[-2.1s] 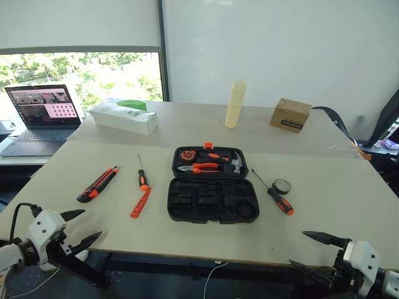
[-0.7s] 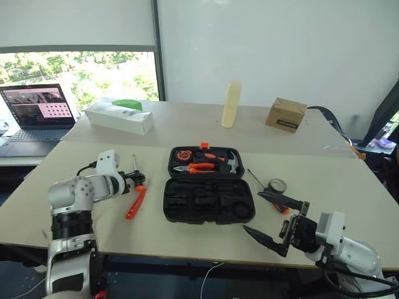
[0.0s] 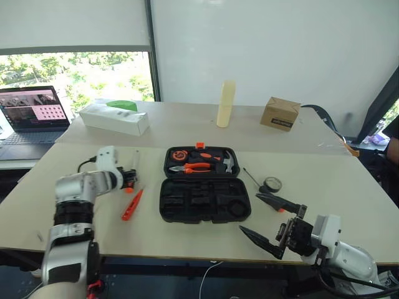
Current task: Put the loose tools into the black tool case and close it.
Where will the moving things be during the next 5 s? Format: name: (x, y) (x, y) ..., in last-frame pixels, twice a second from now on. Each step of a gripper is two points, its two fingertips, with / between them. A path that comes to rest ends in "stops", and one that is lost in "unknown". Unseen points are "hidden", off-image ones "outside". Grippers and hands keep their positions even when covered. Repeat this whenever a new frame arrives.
small black and orange screwdriver: (132, 175) (163, 177) (200, 182) (204, 183) (200, 183) (205, 183) (208, 184) (206, 184) (204, 184) (205, 184) (200, 184)
large black and orange screwdriver: (267, 195) (272, 196) (277, 196) (278, 197) (276, 196) (280, 198) (282, 199) (279, 198) (277, 196) (278, 196) (259, 177)
orange voltage tester pen: (133, 205) (137, 204) (141, 202) (143, 202) (140, 202) (144, 202) (147, 201) (144, 202) (142, 202) stops
orange and black utility knife: hidden hidden (97, 184) (99, 183) (97, 184) (102, 182) (106, 181) (102, 183) (100, 184) (100, 183) (97, 185)
roll of black tape: (272, 184) (277, 186) (282, 188) (284, 188) (281, 187) (285, 189) (288, 190) (285, 189) (282, 187) (284, 188) (280, 187)
black tool case: (204, 186) (208, 186) (212, 186) (213, 185) (210, 185) (215, 185) (218, 186) (215, 185) (212, 185) (214, 185) (208, 185)
left gripper: (133, 173)/(137, 177) (159, 174)/(160, 178) (193, 179)/(193, 184) (204, 178)/(202, 183) (199, 170)/(198, 174) (201, 176)/(200, 179) (201, 181)/(199, 184) (186, 183)/(185, 191) (148, 197)/(148, 224) (150, 200)/(149, 227) (149, 200)/(150, 227)
right gripper: (256, 195)/(239, 226) (275, 197)/(256, 224) (294, 199)/(272, 221) (293, 200)/(270, 222) (291, 201)/(267, 222) (289, 199)/(266, 221) (296, 202)/(272, 222) (326, 214)/(299, 229) (311, 198)/(290, 210) (288, 196)/(277, 203) (268, 178)/(263, 186)

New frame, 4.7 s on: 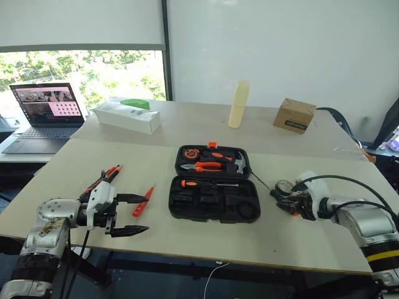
small black and orange screwdriver: (205, 184) (196, 184) (197, 184) (198, 184) (197, 184) (197, 184) (196, 185) (197, 185) (195, 186) (199, 184) (199, 185)
large black and orange screwdriver: (277, 196) (247, 164) (235, 175) (222, 186) (218, 190) stops
orange voltage tester pen: (143, 202) (138, 203) (138, 203) (139, 203) (139, 203) (138, 204) (137, 204) (138, 203) (137, 204) (137, 194) (188, 196)
orange and black utility knife: (100, 183) (94, 186) (95, 185) (95, 185) (95, 185) (93, 185) (92, 186) (95, 185) (93, 187) (97, 184) (96, 184)
black tool case: (214, 185) (204, 184) (205, 184) (206, 184) (205, 185) (205, 185) (205, 186) (205, 185) (203, 186) (207, 186) (207, 186)
left gripper: (150, 200)/(149, 228) (148, 199)/(150, 227) (146, 200)/(149, 227) (143, 200)/(148, 227) (127, 204)/(135, 228) (101, 209)/(114, 231) (76, 215)/(93, 233) (79, 208)/(100, 220) (128, 202)/(148, 209) (135, 195)/(139, 199) (180, 192)/(181, 199)
right gripper: (282, 199)/(276, 204) (258, 164)/(254, 174) (245, 173)/(243, 183) (233, 181)/(232, 191) (228, 180)/(226, 195) (227, 178)/(221, 193) (227, 176)/(216, 191) (243, 181)/(237, 207) (243, 181)/(237, 214) (256, 188)/(247, 219) (259, 190)/(250, 222)

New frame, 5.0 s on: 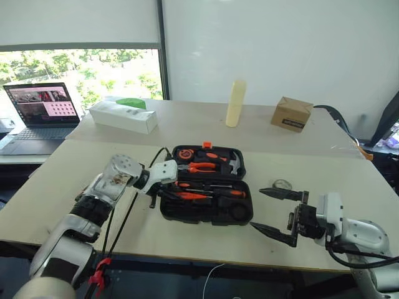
left gripper: (180, 192)/(181, 199) (184, 189)/(184, 194) (189, 186)/(188, 190) (192, 184)/(189, 187) (191, 187)/(189, 190) (191, 190)/(189, 193) (192, 192)/(191, 195) (195, 193)/(193, 196) (193, 191)/(192, 193) (189, 193)/(187, 195) (98, 208)/(114, 220)
right gripper: (259, 190)/(250, 222) (258, 191)/(249, 223) (258, 191)/(248, 223) (257, 192)/(247, 224) (257, 192)/(247, 223) (257, 192)/(247, 223) (255, 193)/(245, 224) (254, 194)/(244, 225) (254, 194)/(244, 225) (254, 193)/(243, 223) (253, 191)/(241, 221)

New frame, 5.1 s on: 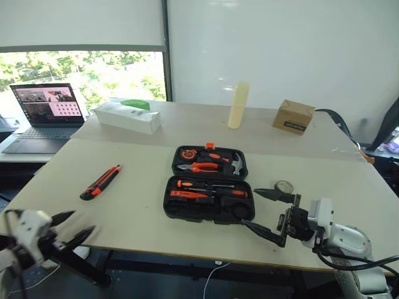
orange and black utility knife: (101, 183) (101, 183) (94, 186) (171, 199) (195, 205) (200, 208) (199, 210) stops
left gripper: (75, 211)/(96, 226) (69, 185)/(92, 194) (90, 183)/(105, 188) (166, 198)/(172, 208) (186, 202)/(188, 214) (193, 204)/(194, 216) (196, 189)/(195, 209) (200, 194)/(198, 206) (199, 203)/(198, 210) (181, 196)/(181, 213) (163, 189)/(164, 216)
right gripper: (253, 190)/(241, 220) (248, 192)/(238, 222) (249, 189)/(237, 219) (257, 196)/(244, 225) (258, 197)/(245, 227) (259, 195)/(244, 225) (258, 196)/(244, 225) (257, 196)/(243, 226) (262, 194)/(249, 221) (278, 187)/(264, 211) (294, 181)/(279, 201)

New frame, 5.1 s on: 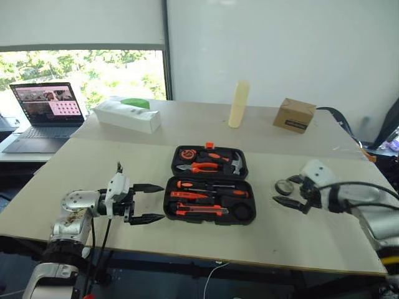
small black and orange screwdriver: (202, 185) (202, 185) (201, 184) (203, 185) (205, 185) (198, 185) (196, 186) (194, 193) stops
large black and orange screwdriver: (222, 192) (222, 192) (222, 192) (224, 192) (226, 192) (218, 192) (217, 194) (215, 202) stops
orange voltage tester pen: (190, 195) (190, 195) (189, 195) (191, 195) (193, 196) (186, 196) (184, 197) (180, 204) stops
orange and black utility knife: (199, 209) (199, 209) (199, 209) (201, 209) (203, 210) (196, 209) (193, 212) (189, 220) stops
roll of black tape: (284, 188) (278, 185) (259, 191) (246, 207) (247, 212) (239, 209) (237, 213) (235, 223) stops
black tool case: (209, 186) (210, 185) (210, 185) (212, 185) (214, 186) (206, 185) (204, 188) (202, 195) stops
left gripper: (165, 189)/(166, 216) (165, 190)/(166, 217) (165, 190)/(167, 219) (163, 189)/(165, 217) (153, 183)/(159, 207) (152, 181)/(152, 183) (161, 193)/(161, 196) (157, 193)/(157, 196) (158, 175)/(158, 177) (168, 172)/(168, 175) (166, 173)/(166, 176)
right gripper: (286, 179)/(272, 197) (278, 184)/(272, 192) (259, 193)/(256, 198) (249, 203)/(247, 211) (257, 188)/(253, 204) (262, 192)/(262, 194) (248, 197)/(248, 200) (247, 199)/(247, 201) (247, 177)/(247, 179) (237, 178)/(237, 181) (239, 176)/(239, 179)

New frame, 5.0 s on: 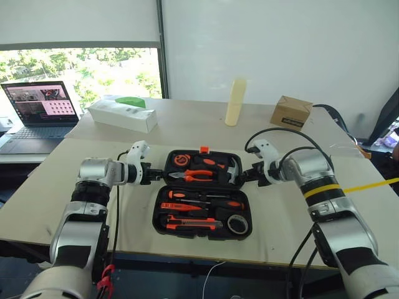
orange voltage tester pen: (181, 207) (186, 215) hidden hidden hidden hidden hidden hidden hidden hidden hidden
orange and black utility knife: (191, 223) (197, 231) (197, 244) hidden hidden hidden hidden hidden hidden hidden hidden
roll of black tape: (238, 224) (245, 229) (250, 241) hidden hidden hidden hidden hidden hidden hidden hidden
black tool case: (203, 195) (209, 201) (211, 221) (211, 229) (211, 227) (207, 213) (212, 205) (214, 204) (215, 204) (212, 204) (211, 204)
left gripper: (166, 173)/(166, 176) (163, 181)/(163, 185) (154, 200)/(155, 211) (141, 199)/(145, 217) (158, 200)/(158, 206) (170, 197)/(170, 200) (173, 195)/(172, 198) (195, 185)/(195, 188) (211, 184)/(211, 187) stops
right gripper: (239, 176)/(239, 179) (252, 182)/(250, 185) (267, 197)/(264, 207) (284, 237)/(284, 262) (246, 255)/(247, 263) (232, 231)/(231, 234) (242, 224)/(242, 226) (255, 228)/(255, 230) (246, 221)/(246, 223) (240, 221)/(240, 223) (242, 224)/(242, 226)

